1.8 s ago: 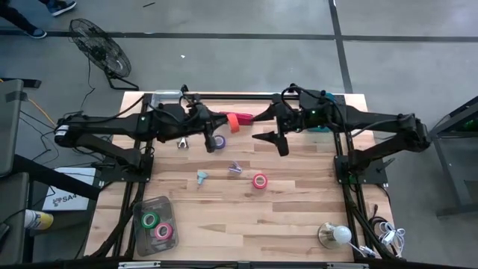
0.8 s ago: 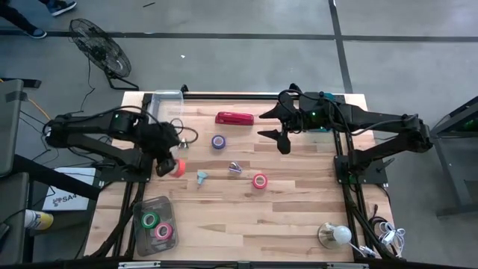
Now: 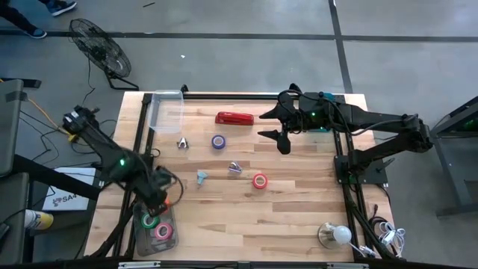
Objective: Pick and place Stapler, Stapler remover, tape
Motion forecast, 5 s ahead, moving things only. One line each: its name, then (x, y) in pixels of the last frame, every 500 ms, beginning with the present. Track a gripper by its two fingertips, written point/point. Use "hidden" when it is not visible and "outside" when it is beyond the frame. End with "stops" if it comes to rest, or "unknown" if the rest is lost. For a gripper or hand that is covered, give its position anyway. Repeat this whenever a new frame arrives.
orange tape roll: (164, 203) hidden hidden hidden hidden hidden hidden hidden hidden (163, 230) (163, 230)
robot's left gripper: (157, 198)/(158, 199) (155, 221)/(155, 222) (155, 224)/(156, 225) (157, 227)/(158, 228) (158, 226)/(158, 227) (159, 227)/(159, 227) (158, 225)/(158, 226) (158, 225)/(159, 226) (153, 225)/(157, 230) (148, 217)/(152, 222) (172, 193)/(177, 198)
robot's right gripper: (258, 133)/(260, 119) (258, 133)/(259, 119) (259, 134)/(259, 119) (259, 134)/(259, 119) (259, 134)/(259, 119) (259, 134)/(260, 120) (259, 135)/(260, 120) (260, 135)/(260, 120) (261, 136)/(261, 122) (267, 138)/(268, 124) (269, 156)/(271, 145)

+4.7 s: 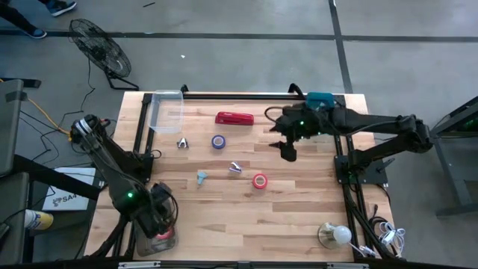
red tape roll: (260, 181) (260, 181) (260, 181) (259, 182) (257, 183) (257, 183) hidden hidden hidden hidden (247, 139)
robot's left gripper: (157, 208)/(162, 213) (179, 185)/(183, 190) (191, 169)/(195, 174) (195, 157)/(198, 163) (195, 157)/(198, 162) (195, 157)/(198, 162) (197, 155)/(200, 161) (197, 155)/(200, 161) (204, 153)/(207, 158) (235, 149)/(237, 155) (246, 142)/(248, 149)
robot's right gripper: (269, 145)/(270, 132) (268, 159)/(271, 149) (266, 167)/(271, 158) (263, 177)/(269, 168) (260, 178)/(267, 170) (257, 179)/(264, 170) (258, 183)/(266, 175) (263, 177)/(266, 173) (259, 167)/(260, 166) (245, 136)/(246, 135) (243, 136)/(243, 134)

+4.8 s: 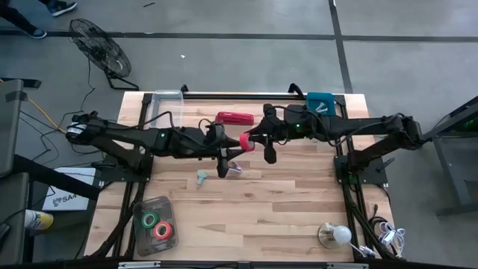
red tape roll: (247, 141) (246, 135) (244, 132) (243, 134) (222, 142) (201, 150) (181, 163) (169, 182) hidden hidden hidden
robot's left gripper: (244, 143)/(246, 149) (248, 140)/(250, 147) (249, 138)/(251, 143) (250, 141)/(250, 143) (246, 139)/(247, 140) (216, 141)/(217, 142) (180, 170)/(182, 171) (161, 192)/(162, 194) (153, 210)/(154, 211) (152, 222)/(153, 223) (148, 223)/(150, 224)
robot's right gripper: (244, 138)/(244, 136) (242, 130)/(242, 128) (240, 126)/(240, 124) (240, 129)/(240, 125) (245, 132)/(245, 119) (257, 127)/(258, 114) stops

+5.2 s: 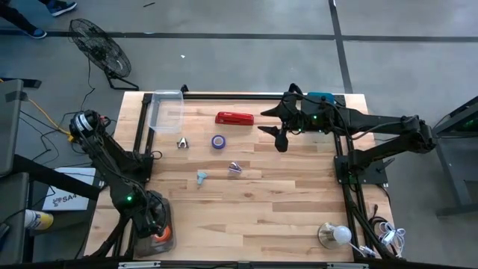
robot's left gripper: (147, 223)/(150, 224) (145, 225)/(149, 228) (145, 225)/(151, 229) (151, 216)/(157, 219) (173, 199)/(178, 203) (182, 188)/(187, 193) (194, 176)/(199, 181) (213, 150)/(216, 156) (216, 145)/(217, 154) stops
robot's right gripper: (258, 126)/(261, 114) (259, 128)/(261, 116) (259, 129)/(261, 117) (259, 129)/(261, 117) (259, 130)/(262, 117) (259, 129)/(262, 117) (260, 128)/(262, 116) (261, 126)/(264, 115) (269, 124)/(274, 114) stops

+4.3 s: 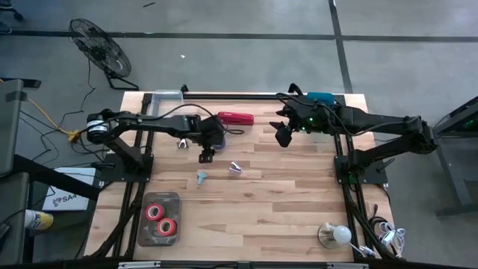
robot's left gripper: (217, 141)/(216, 152) (219, 142)/(217, 153) (216, 147)/(216, 154) (212, 151)/(212, 152) (211, 143)/(211, 144) (199, 145)/(199, 147) (183, 165)/(184, 166) (167, 193)/(169, 195) (167, 209)/(169, 211) (171, 208)/(173, 210) (172, 209)/(174, 210)

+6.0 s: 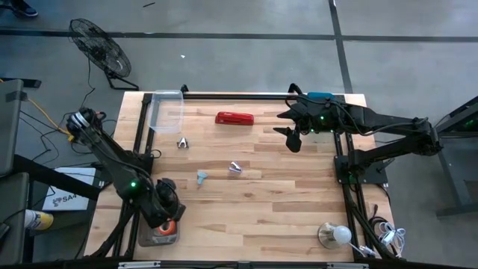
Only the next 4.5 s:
robot's left gripper: (172, 209)/(178, 212) (176, 188)/(184, 189) (183, 150)/(195, 151) (182, 136)/(197, 136) (180, 137)/(194, 138) (176, 142)/(190, 142) (175, 143)/(189, 144) (180, 143)/(191, 143) (183, 145)/(188, 145) (185, 147)/(189, 148)

